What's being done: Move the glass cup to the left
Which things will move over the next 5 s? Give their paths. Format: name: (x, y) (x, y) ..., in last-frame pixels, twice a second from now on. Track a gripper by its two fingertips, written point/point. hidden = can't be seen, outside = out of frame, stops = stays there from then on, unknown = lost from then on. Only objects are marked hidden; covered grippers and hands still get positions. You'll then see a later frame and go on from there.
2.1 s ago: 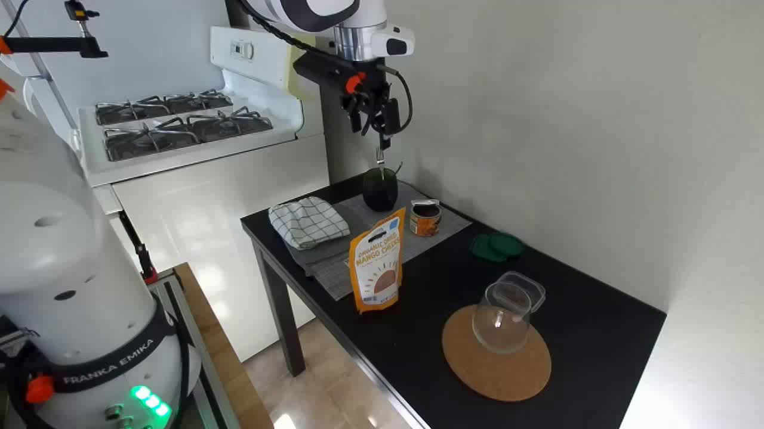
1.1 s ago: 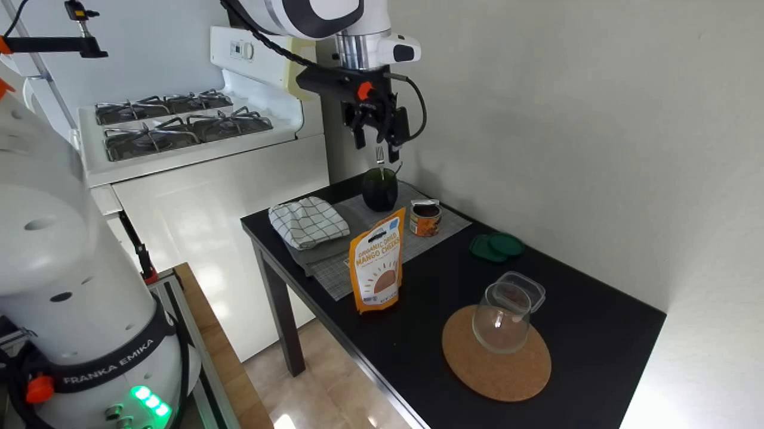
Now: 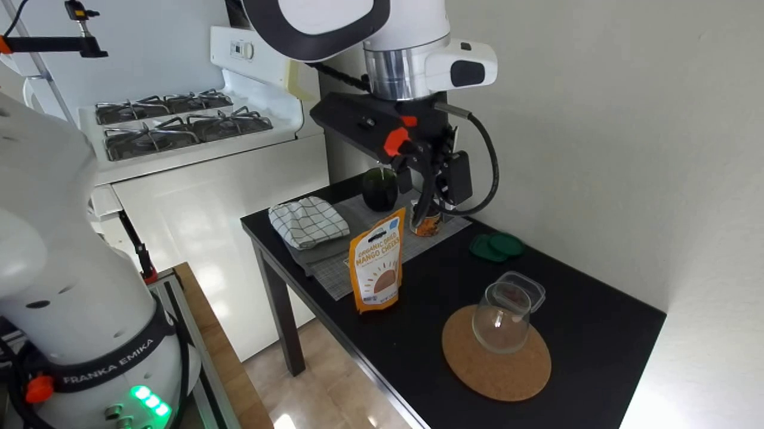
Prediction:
gripper: (448, 219)/(408, 194) (460, 221)/(415, 196) (492, 266)/(432, 235) (520, 273)/(461, 242) (523, 274)/(464, 243) (523, 266)/(467, 240) (499, 283)/(452, 262) (496, 303)/(450, 280) (501, 304)/(455, 283) (492, 303)/(467, 291) (489, 298)/(486, 297)

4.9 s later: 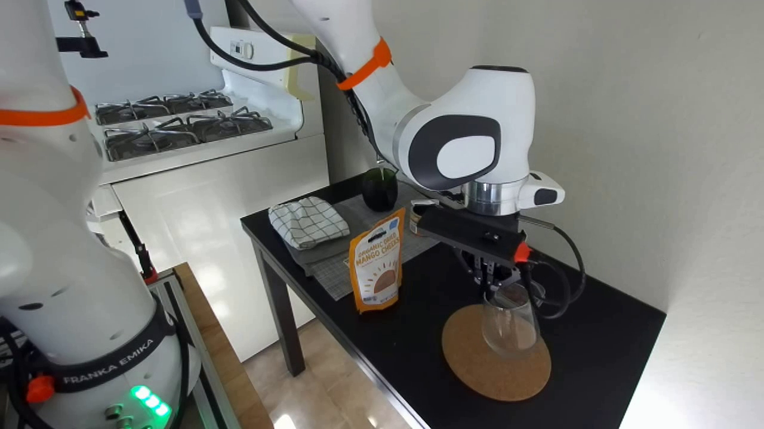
clear glass cup: (510, 321) (501, 303) (470, 250) (457, 228) (449, 216) (424, 211) (393, 207) (382, 210) stops
gripper: (489, 298)/(486, 296) (483, 285)/(481, 284) (451, 221)/(450, 220) (447, 216)/(445, 215) (436, 200)/(434, 200) (417, 197)/(415, 196) (382, 193)/(381, 192) (369, 200)/(367, 200) (363, 210)/(361, 210) (368, 205)/(367, 205) (378, 199)/(376, 198)

